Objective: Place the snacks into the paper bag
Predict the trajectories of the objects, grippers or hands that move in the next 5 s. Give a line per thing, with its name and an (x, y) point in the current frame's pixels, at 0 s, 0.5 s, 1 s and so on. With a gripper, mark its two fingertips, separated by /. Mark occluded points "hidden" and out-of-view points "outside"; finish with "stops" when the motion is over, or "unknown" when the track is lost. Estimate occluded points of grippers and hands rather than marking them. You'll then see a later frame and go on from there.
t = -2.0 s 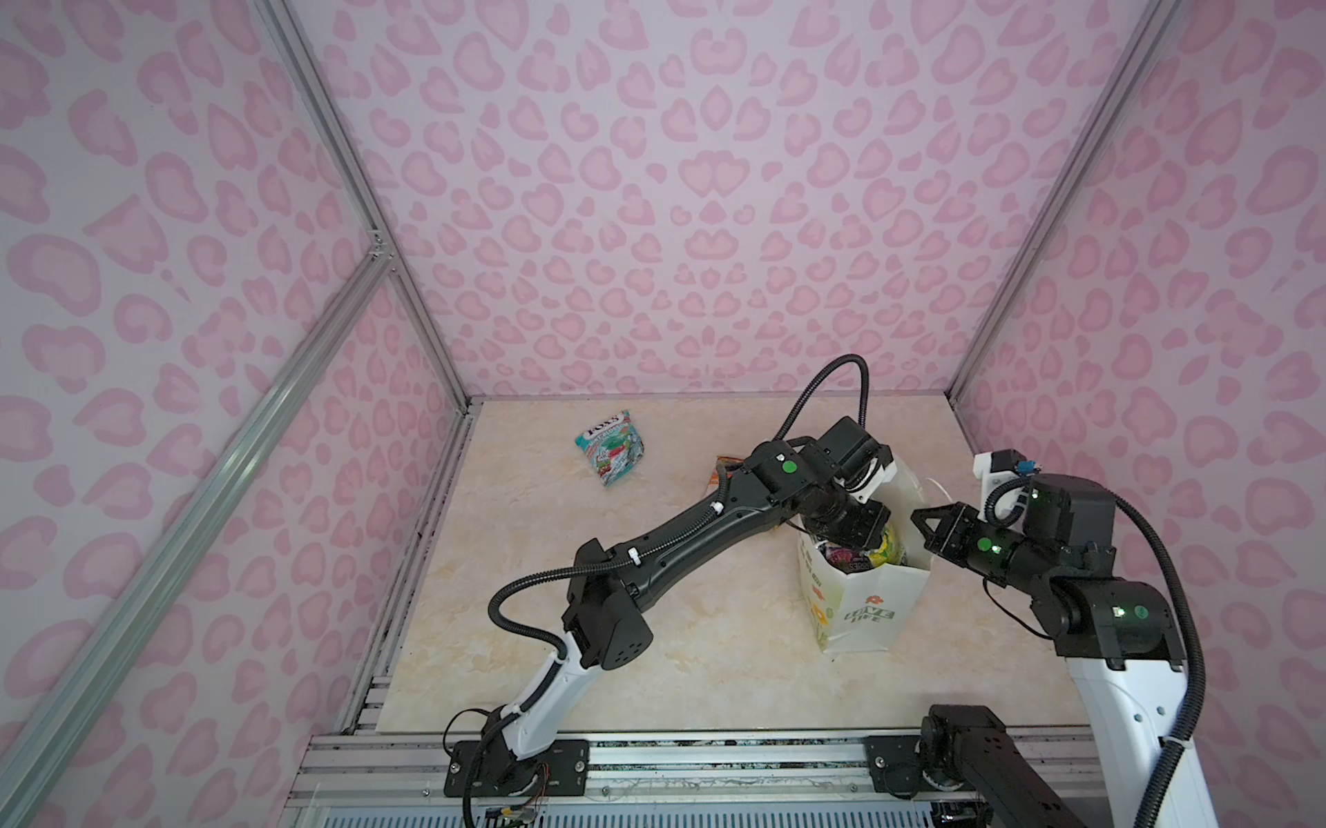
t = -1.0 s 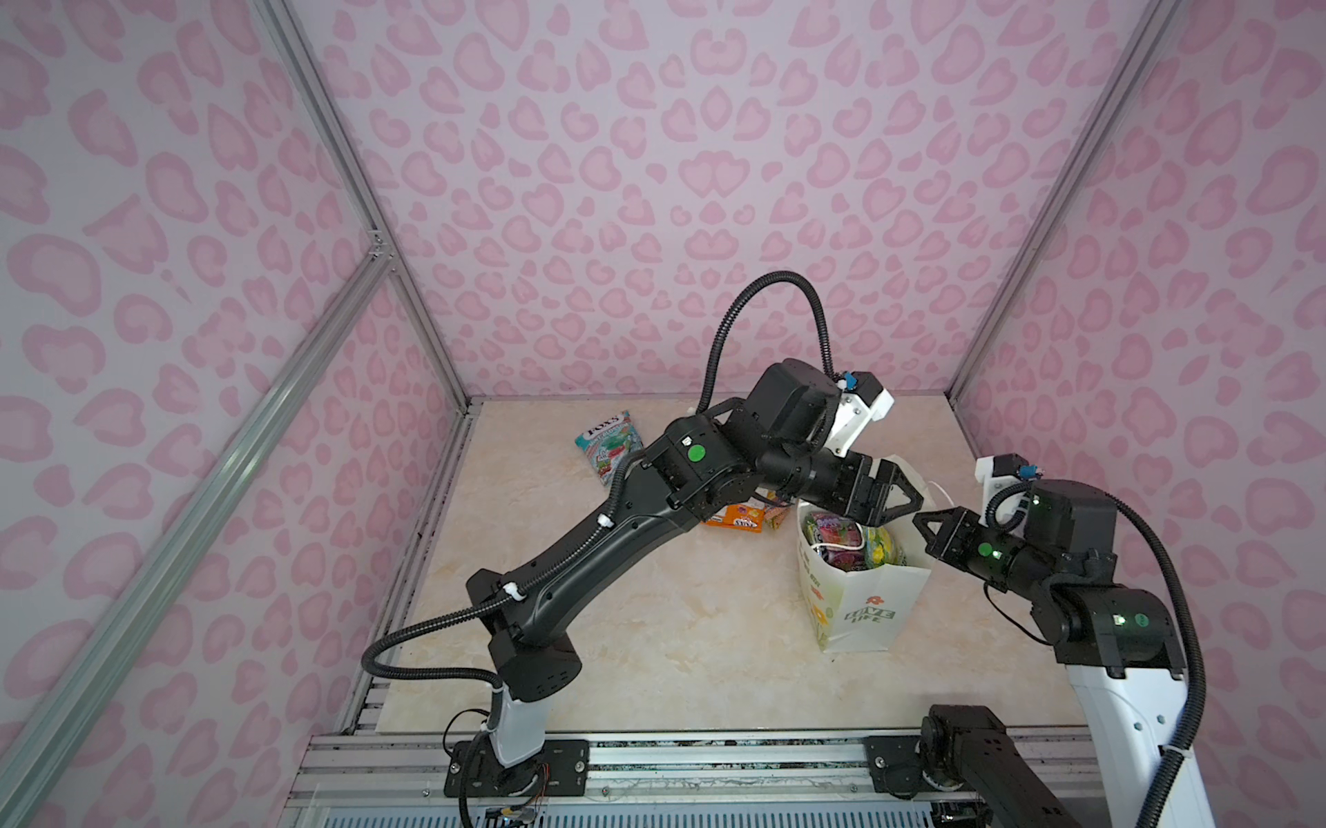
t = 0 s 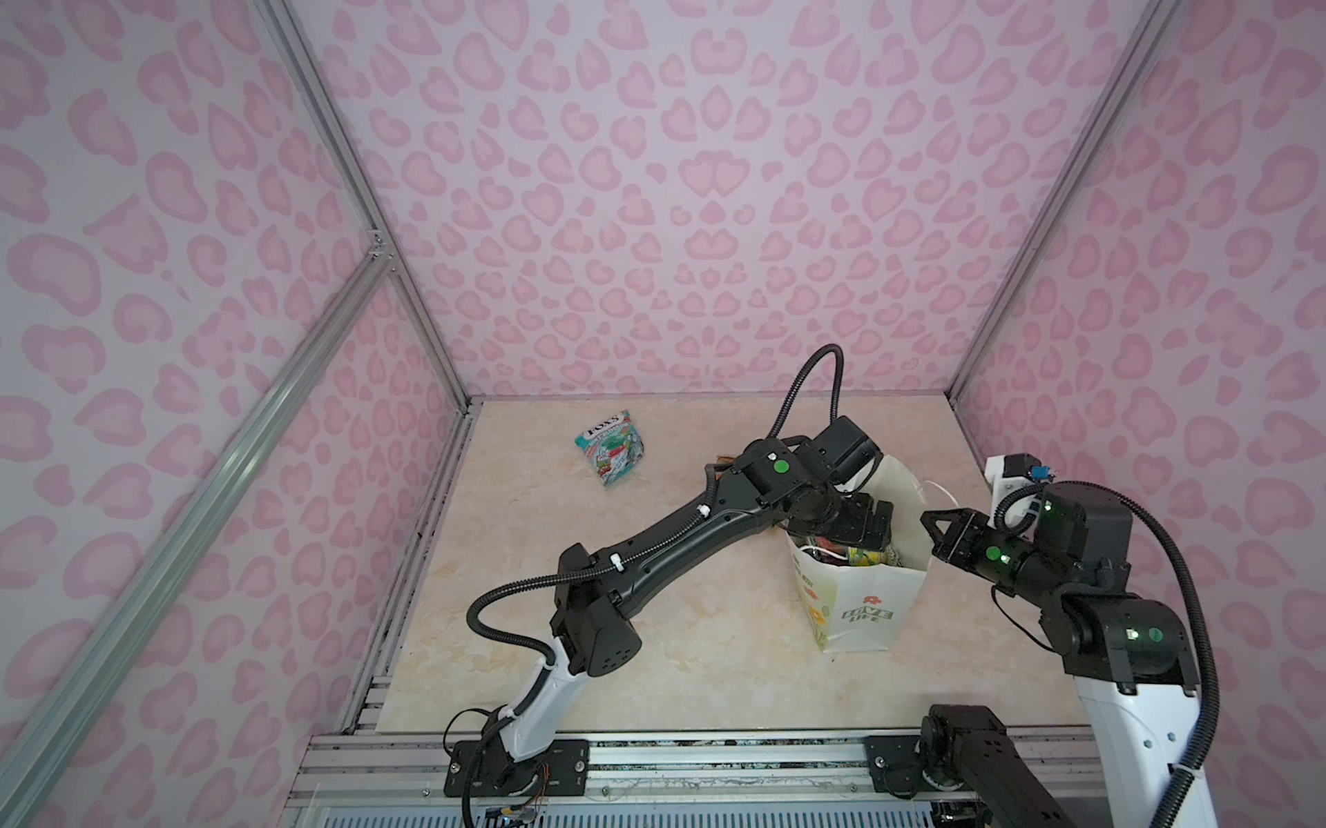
robot's left gripper: (829, 530)/(890, 540) (844, 516)/(903, 524) (865, 453)/(929, 457) (768, 489)/(831, 508) (753, 510)/(813, 528) (757, 515)/(808, 525) (772, 509)/(816, 517) (782, 514)/(816, 521) (790, 512)/(819, 517) (781, 503)/(815, 508) (781, 502)/(812, 507)
robot's right gripper: (923, 515)/(925, 516) (925, 515)/(927, 516) (928, 517)/(930, 518) (935, 510)/(974, 529) (963, 452)/(1008, 473) (810, 447)/(854, 449) (825, 507)/(865, 509) (813, 523)/(849, 519) (821, 503)/(829, 502) (826, 481)/(828, 480) (817, 525)/(849, 518)

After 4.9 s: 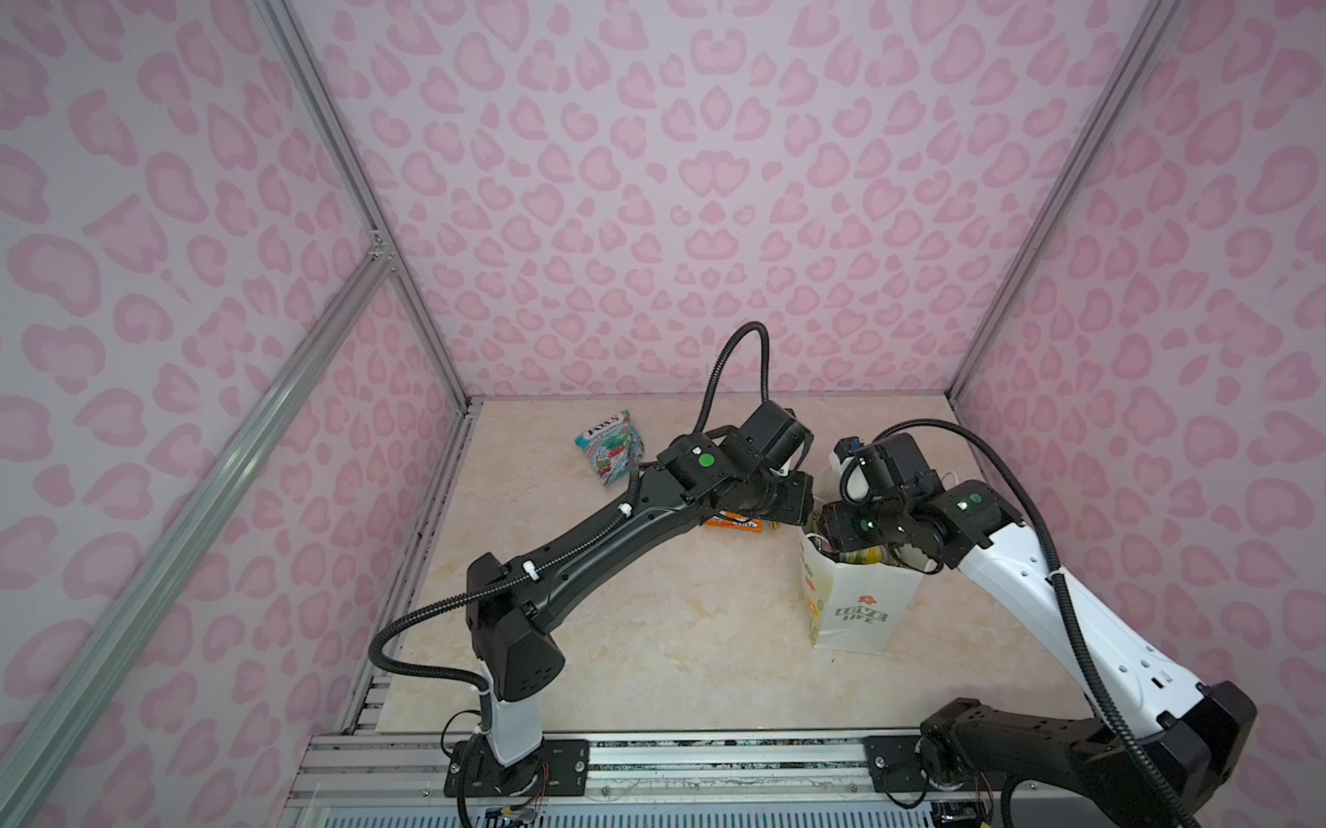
robot's left gripper: (780, 501)/(812, 506) (795, 508)/(810, 510) (811, 510)/(815, 511) (812, 505)/(820, 506) (789, 492)/(822, 497) (736, 485)/(781, 489) (687, 481)/(733, 482) (659, 487)/(715, 484) (646, 489)/(701, 483) (635, 486)/(690, 477) (636, 482)/(683, 466)
robot's right gripper: (820, 526)/(851, 519) (813, 512)/(836, 508) (827, 495)/(828, 495) (826, 483)/(827, 482) (829, 478)/(830, 478) (807, 479)/(825, 483) (841, 467)/(877, 476) (801, 497)/(846, 520) (707, 473)/(759, 477) (711, 486)/(766, 479) (754, 499)/(810, 496)

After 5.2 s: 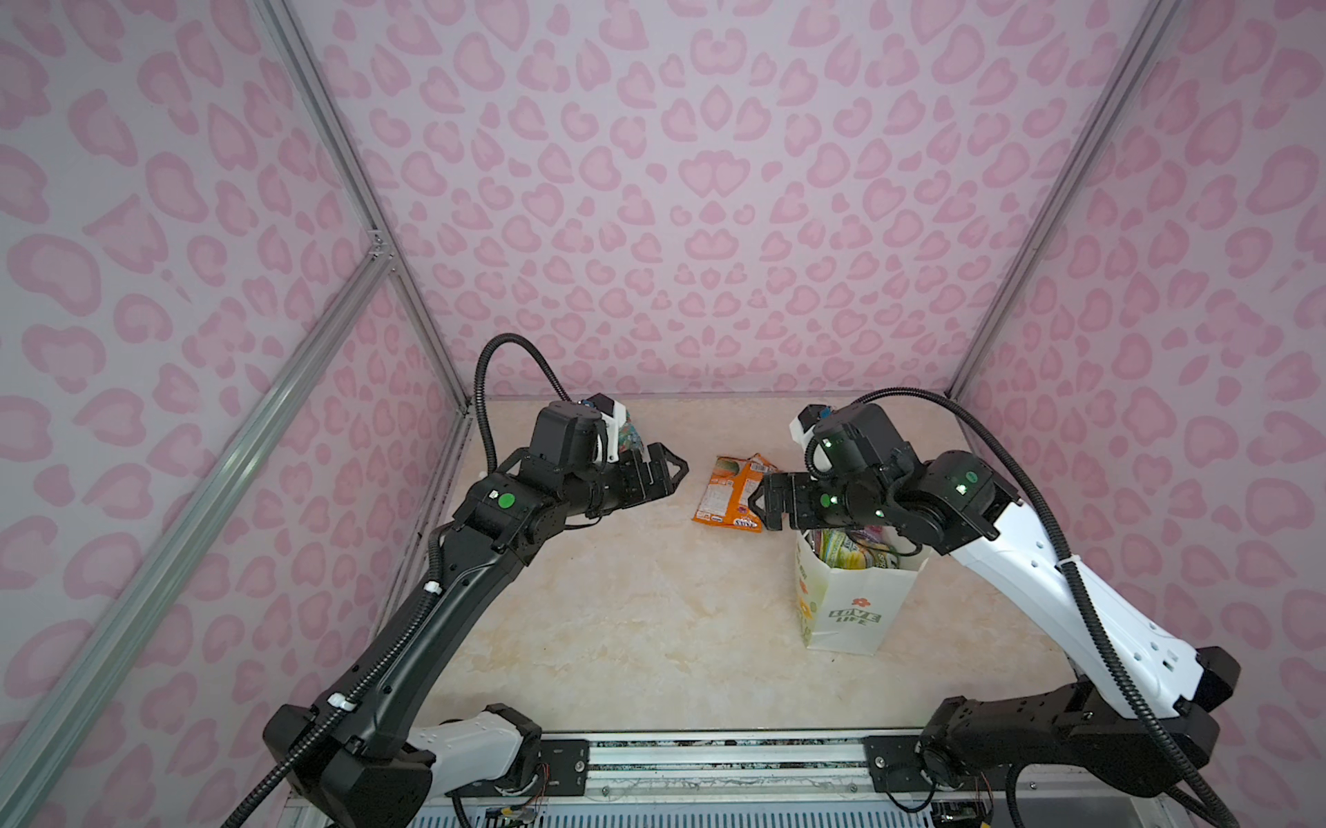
robot's left gripper: (639, 483)/(686, 467) (639, 484)/(684, 466) (641, 480)/(685, 462) (620, 477)/(660, 451) (618, 481)/(654, 453) (619, 481)/(654, 453) (617, 478)/(652, 452) (609, 477)/(643, 449) (575, 508)/(606, 471) (583, 485)/(611, 454) (602, 455)/(622, 433)
robot's right gripper: (753, 501)/(808, 499) (759, 492)/(800, 506) (753, 491)/(789, 510) (787, 486)/(824, 506) (766, 491)/(796, 513) (746, 502)/(778, 517) (750, 507)/(786, 522) (786, 497)/(827, 516) (820, 444)/(865, 457) (895, 444)/(953, 459) (910, 454)/(968, 471)

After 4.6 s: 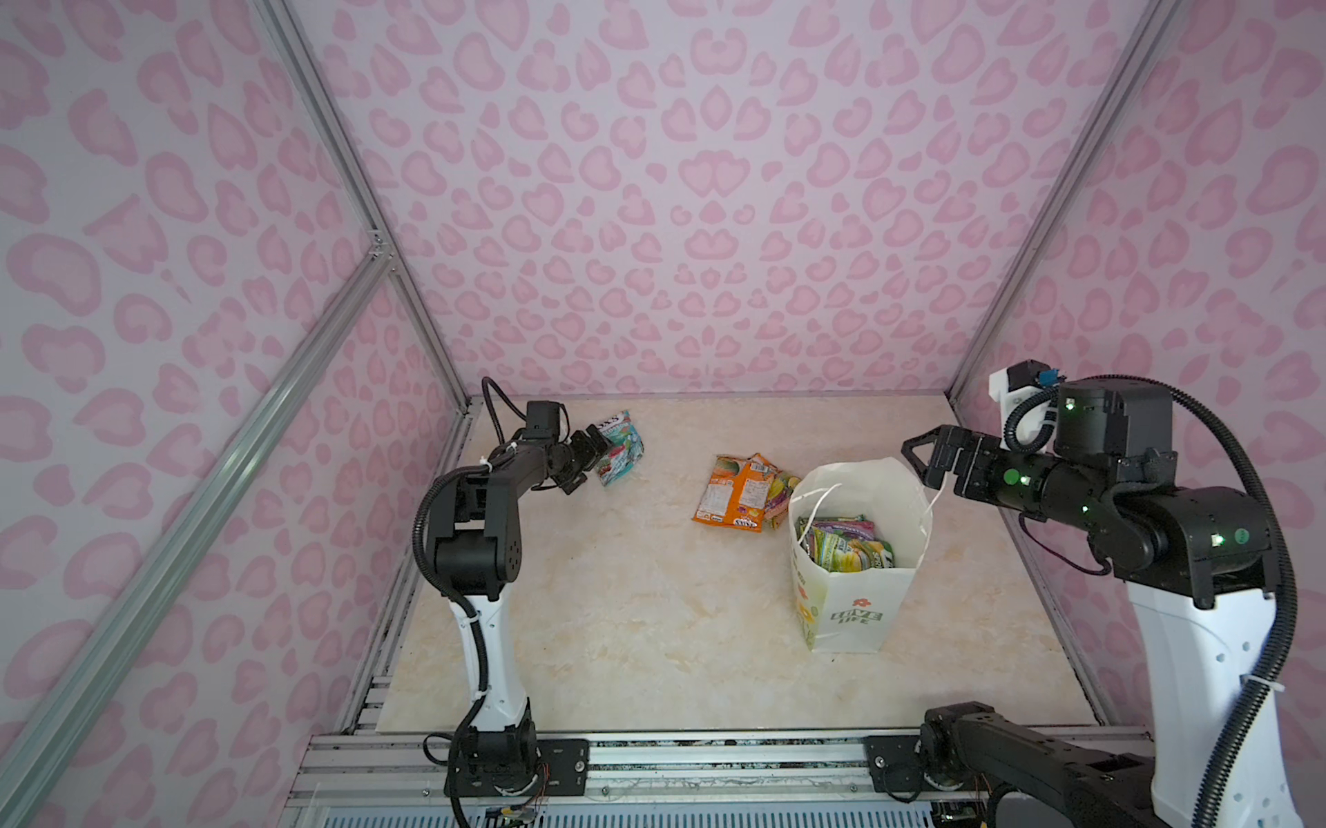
teal Fox's candy packet: (609, 447) (625, 447) (641, 447) (649, 481) (649, 500) (641, 479) (671, 442) (801, 433) (874, 468) (872, 507) (865, 531)
robot's left gripper: (587, 476)/(614, 446) (607, 454)/(626, 435) (621, 462)/(639, 451) (629, 496)/(638, 490) (630, 509)/(636, 505) (622, 483)/(627, 479) (629, 436)/(636, 434) (773, 420)/(781, 421) (859, 460)/(869, 463) (848, 497)/(857, 500) (847, 524)/(856, 528)
robot's right gripper: (905, 447)/(965, 463) (906, 455)/(962, 473) (902, 463)/(954, 481) (920, 458)/(974, 479) (939, 472)/(1003, 500) (913, 507)/(957, 525) (922, 498)/(925, 499) (929, 501)/(931, 502) stops

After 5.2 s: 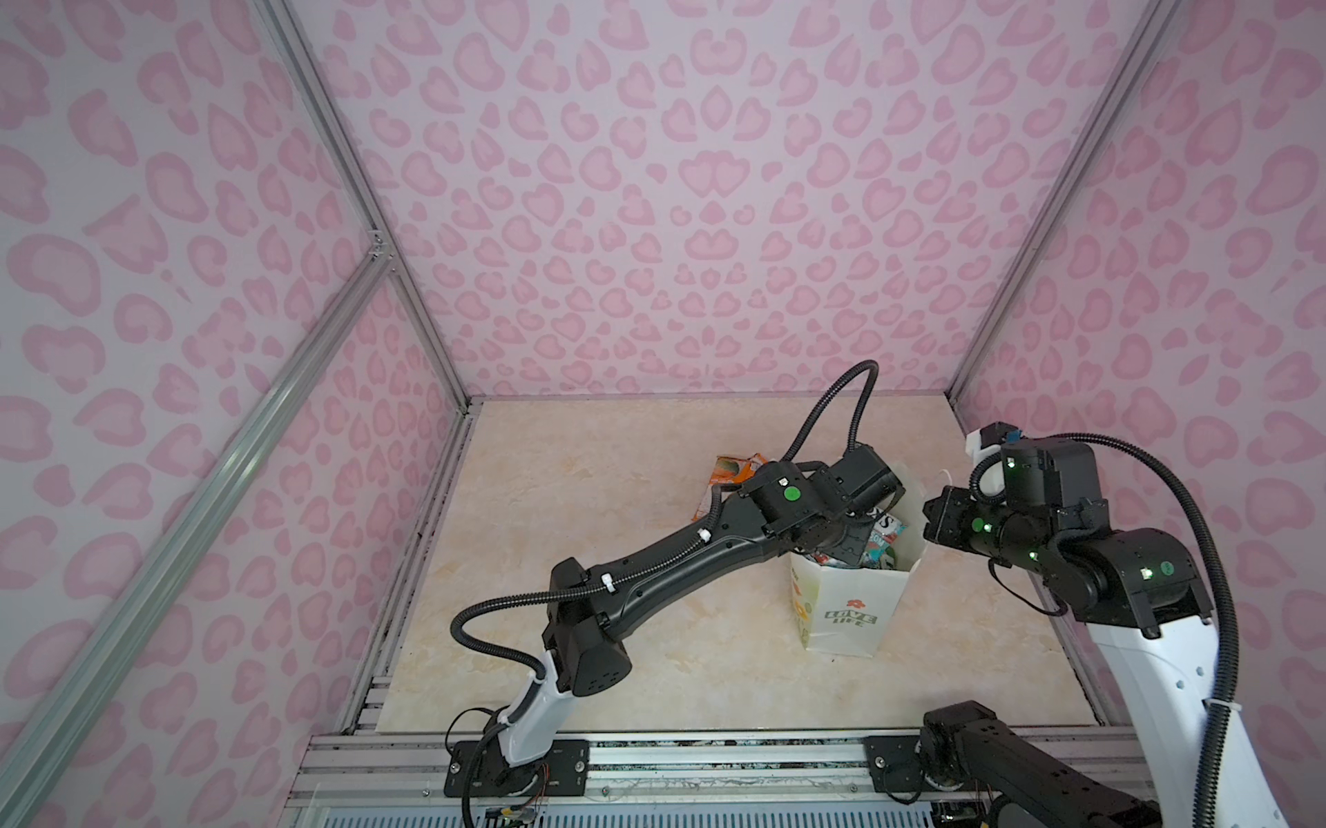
white paper bag: (856, 565) (856, 565) (856, 565) (856, 565) (856, 565) (813, 547) (755, 520) (663, 476) (642, 504) (633, 518) (629, 520)
teal Fox's candy packet: (860, 538) (861, 543) (855, 544) (854, 543) (854, 542) (800, 521) (747, 497) (663, 460) (644, 488) (636, 501) (633, 503)
robot's left gripper: (836, 529)/(845, 533) (831, 525)/(889, 550) (873, 489)/(939, 515) (763, 470)/(823, 486) (822, 499)/(845, 504) (796, 441)/(798, 442) (660, 407)/(662, 407) (585, 432)/(587, 432) (571, 449)/(573, 448) (567, 461)/(569, 461) (570, 467)/(572, 467)
robot's right gripper: (927, 507)/(928, 508) (928, 508)/(929, 508) (928, 508)/(929, 508) (927, 508)/(929, 509) (923, 512)/(925, 513) (926, 478)/(927, 478) (792, 400)/(793, 400) (708, 402)/(709, 402) (688, 435)/(689, 435) (676, 452)/(677, 452) (682, 453)/(716, 457)

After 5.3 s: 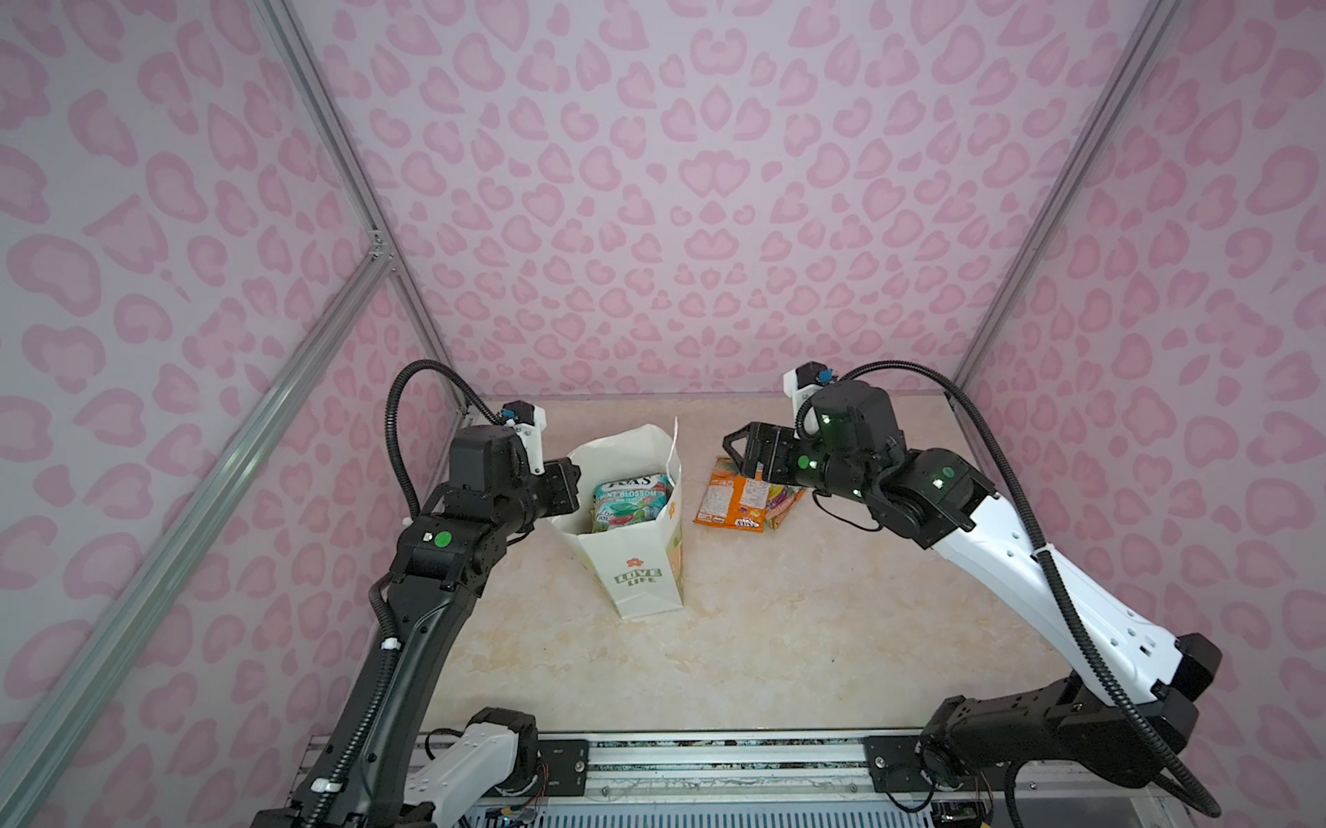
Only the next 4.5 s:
orange snack packet: (736, 493) (736, 493) (736, 493) (733, 492) (726, 489) (726, 483) (734, 458) (741, 376) (688, 405) (655, 458)
robot's right gripper: (728, 440)/(773, 447) (767, 484)/(803, 497) (737, 517)/(767, 532) (730, 509)/(758, 526) (727, 503)/(738, 510) (727, 500)/(731, 502) (735, 479)/(739, 481) (746, 393)/(751, 394) (657, 416)/(664, 415) (664, 468)/(671, 466)

